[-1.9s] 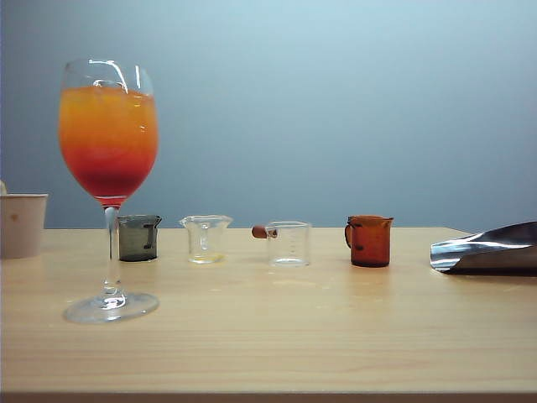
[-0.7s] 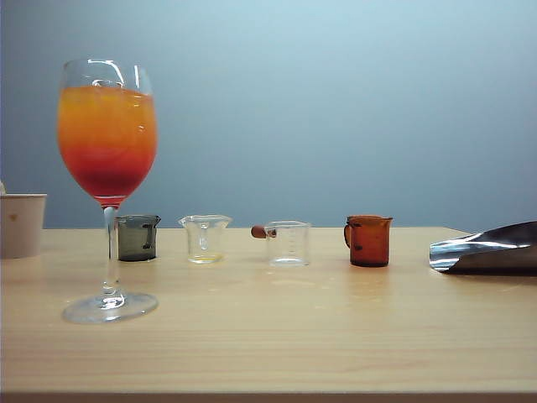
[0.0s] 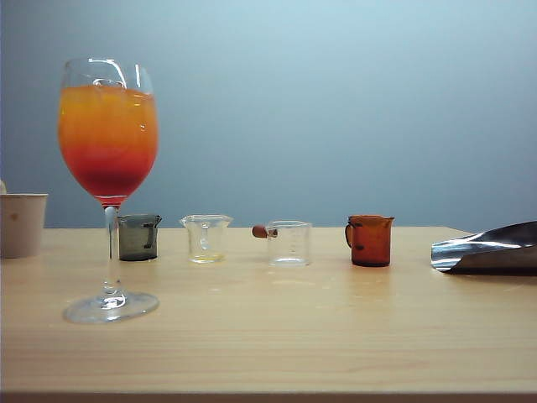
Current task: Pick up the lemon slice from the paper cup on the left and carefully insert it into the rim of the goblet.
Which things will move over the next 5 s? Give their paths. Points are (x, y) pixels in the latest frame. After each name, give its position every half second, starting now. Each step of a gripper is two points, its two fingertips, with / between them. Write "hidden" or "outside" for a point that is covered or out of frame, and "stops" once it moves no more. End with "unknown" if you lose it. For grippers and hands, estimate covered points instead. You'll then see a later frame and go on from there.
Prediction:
lemon slice: (1, 190) (1, 190) (1, 190) (1, 190) (1, 190) (3, 170) (14, 120) (29, 64) hidden (64, 0) (69, 21)
robot's left gripper: outside outside outside/(3, 185) outside outside outside (2, 111)/(5, 110) (30, 43)/(33, 41) outside outside (58, 17)/(60, 14)
robot's right gripper: outside outside outside outside (362, 0)/(362, 0) (363, 4)/(363, 4) outside outside outside outside outside

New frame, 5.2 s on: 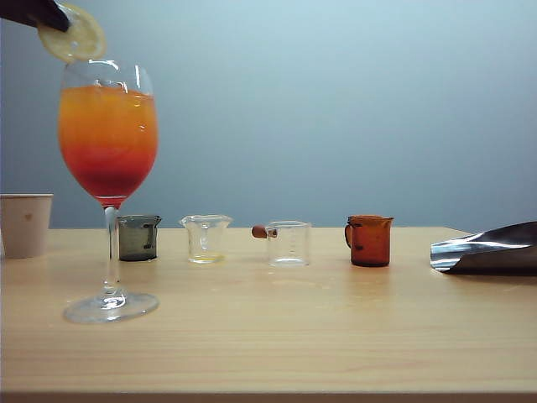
lemon slice: (72, 33) (70, 35) (62, 33) (56, 37) (64, 48) (66, 61) (69, 69) (75, 71) stops
robot's left gripper: (62, 24)/(64, 21) (60, 28)/(61, 25) (55, 9)/(57, 7) (50, 19)/(51, 17) (58, 38)/(60, 35) (60, 55)/(62, 53) (61, 59)/(62, 57) (64, 70)/(65, 68) (67, 36)/(78, 17) outside outside

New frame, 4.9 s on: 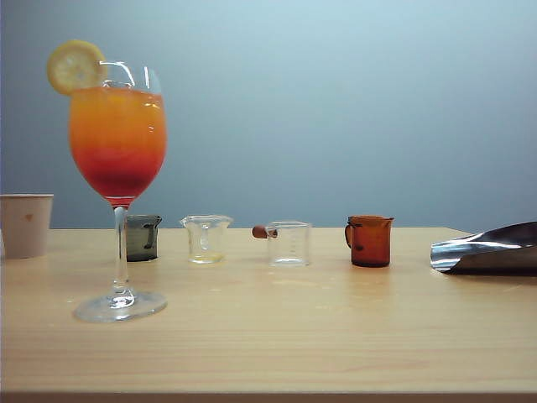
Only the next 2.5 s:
robot's right gripper: outside (521, 11)/(521, 11) (532, 193)/outside outside outside outside

